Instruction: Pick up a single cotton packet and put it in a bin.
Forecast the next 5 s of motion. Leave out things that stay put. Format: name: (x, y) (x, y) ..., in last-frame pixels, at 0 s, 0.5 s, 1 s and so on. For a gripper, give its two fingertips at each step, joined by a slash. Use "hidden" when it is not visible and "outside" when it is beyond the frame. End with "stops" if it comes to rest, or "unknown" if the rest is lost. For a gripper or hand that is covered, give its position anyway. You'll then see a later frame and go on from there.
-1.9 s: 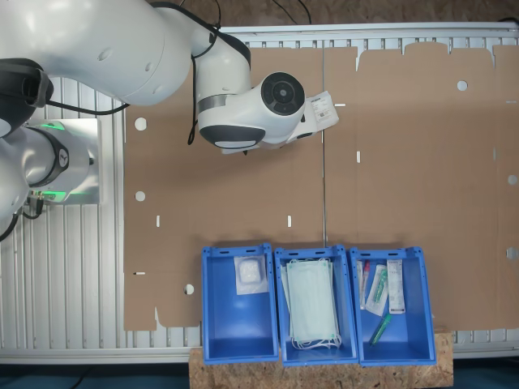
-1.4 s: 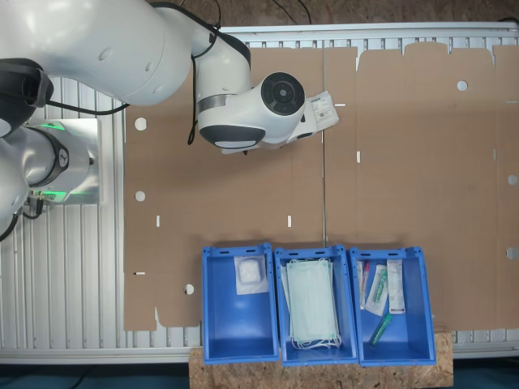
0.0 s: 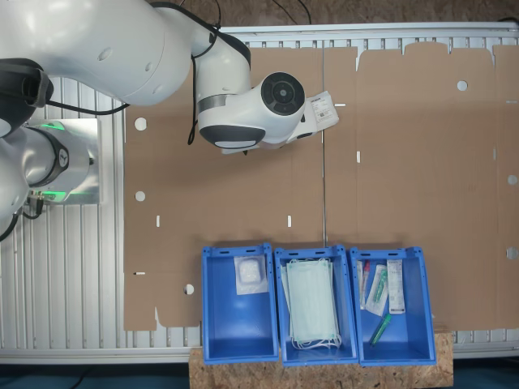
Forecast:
gripper: (281, 145)/(248, 152) (281, 145)/(248, 152) (281, 145)/(248, 152) (281, 145)/(248, 152) (288, 136)/(254, 144) (296, 117)/(260, 126) (304, 105)/(265, 116) (314, 92)/(274, 106) (327, 81)/(286, 96) (339, 77)/(299, 93) (336, 78)/(298, 94)

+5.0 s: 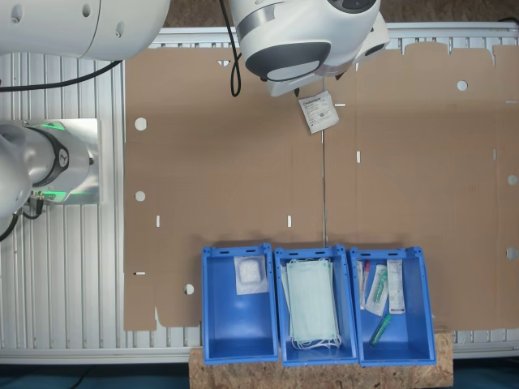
gripper: (336, 78)/(298, 94) (338, 81)/(302, 97) (344, 80)/(309, 94) (341, 94)/(308, 105) (340, 113)/(307, 122) (335, 114)/(303, 123) (335, 111)/(303, 120) stops

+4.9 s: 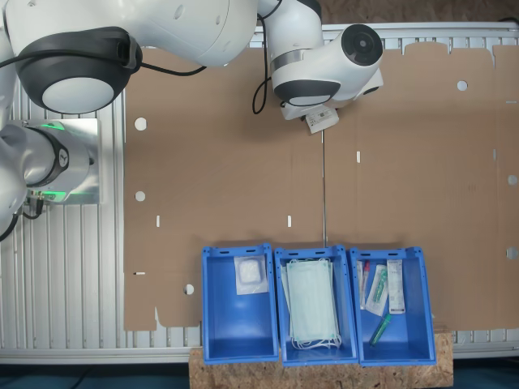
white cotton packet: (319, 112) (320, 111) (321, 111) (321, 110) (322, 110) (324, 108) (328, 97) hidden hidden hidden hidden
gripper: (335, 108)/(303, 119) (331, 110)/(308, 117) (321, 113)/(317, 114) (321, 113)/(317, 114) (321, 113)/(317, 114) (325, 110)/(320, 111) (327, 97)/(322, 99) (309, 133)/(303, 134) (288, 205)/(282, 207) (266, 266)/(260, 267) (260, 278)/(255, 279)

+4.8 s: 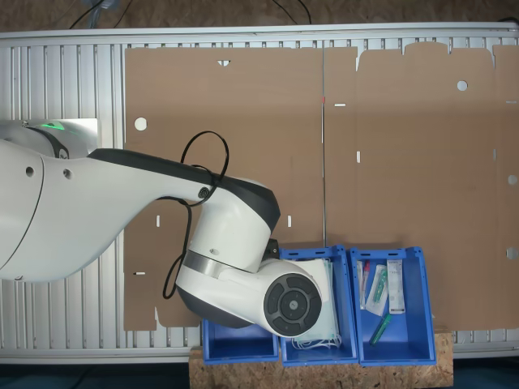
gripper: (261, 277)/(255, 278) (260, 278)/(255, 279) (260, 278)/(254, 280) (256, 286)/(251, 287) (256, 286)/(251, 287) (256, 286)/(251, 287) (259, 285)/(248, 288) (272, 282)/(234, 292) stops

